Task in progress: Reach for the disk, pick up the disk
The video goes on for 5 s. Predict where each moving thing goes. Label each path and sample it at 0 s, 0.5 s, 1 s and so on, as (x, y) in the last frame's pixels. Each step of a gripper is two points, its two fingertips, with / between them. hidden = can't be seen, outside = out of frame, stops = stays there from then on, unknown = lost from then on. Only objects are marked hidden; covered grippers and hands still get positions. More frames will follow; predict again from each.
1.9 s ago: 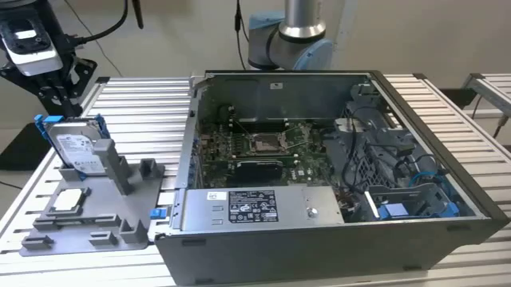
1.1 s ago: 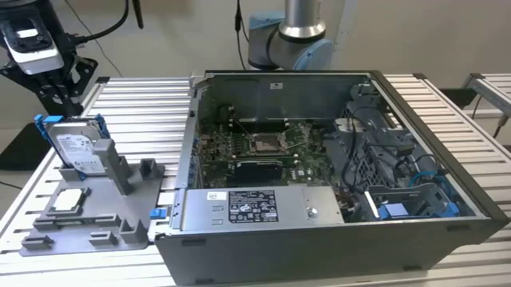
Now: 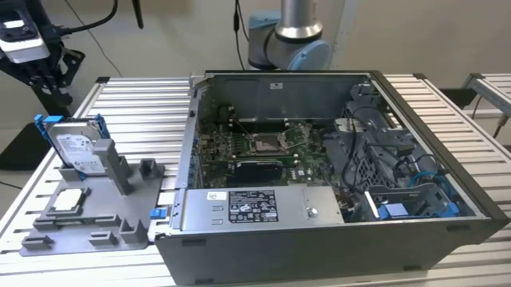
gripper: (73, 111)/(73, 111) (57, 112)/(57, 112) (54, 112)/(54, 112) (52, 112)/(52, 112) stops

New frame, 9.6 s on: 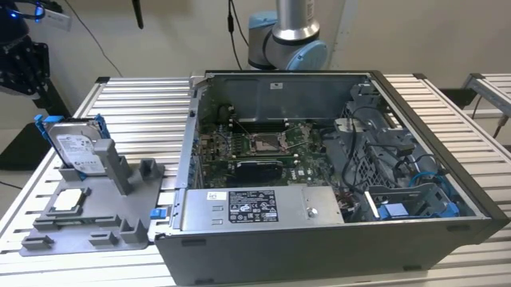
gripper: (53, 115)/(53, 115) (53, 115)/(53, 115) (58, 94)/(39, 127) (58, 94)/(39, 127) (59, 96)/(41, 129) (61, 101)/(44, 134) (64, 105)/(48, 138) (67, 109)/(51, 142) (70, 113)/(55, 146) (72, 116)/(57, 149) (75, 118)/(60, 150)

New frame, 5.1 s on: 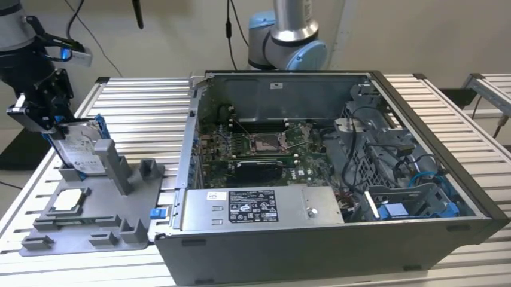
gripper: (75, 119)/(61, 151) (77, 122)/(63, 154) (78, 128)/(64, 161) (79, 131)/(66, 164) (80, 131)/(68, 164) (77, 151)/(77, 151) stops

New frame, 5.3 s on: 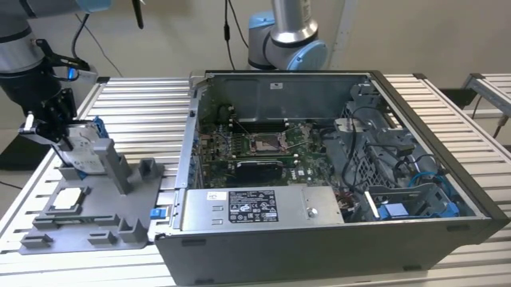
hard disk in blue caddy: (81, 147) (79, 142) (76, 137) (74, 133) (71, 128) (68, 121) (63, 112) (57, 102) (52, 92) (46, 81) (39, 69)
gripper: (76, 152)/(76, 152) (74, 149)/(74, 149) (71, 145)/(71, 145) (67, 138)/(67, 138) (63, 131)/(63, 131) (59, 125)/(59, 125) (54, 117)/(54, 117) (48, 107)/(48, 107) (42, 97)/(42, 97) (35, 86)/(35, 86) (27, 73)/(27, 73)

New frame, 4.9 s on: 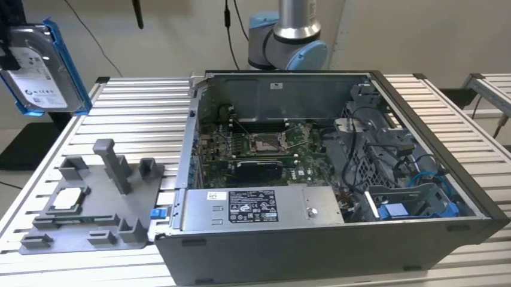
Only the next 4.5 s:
hard disk in blue caddy: (39, 69) (33, 58) (27, 45) (27, 41) (32, 41) (47, 41) (65, 41) (82, 41) (97, 41) (111, 41)
gripper: (29, 75)/(29, 75) (20, 61)/(20, 61) (10, 44)/(10, 44) (10, 43)/(10, 43) (20, 43)/(20, 43) (48, 42)/(48, 42) (65, 42)/(65, 42) (81, 41)/(81, 41) (98, 41)/(98, 41) (115, 41)/(115, 41)

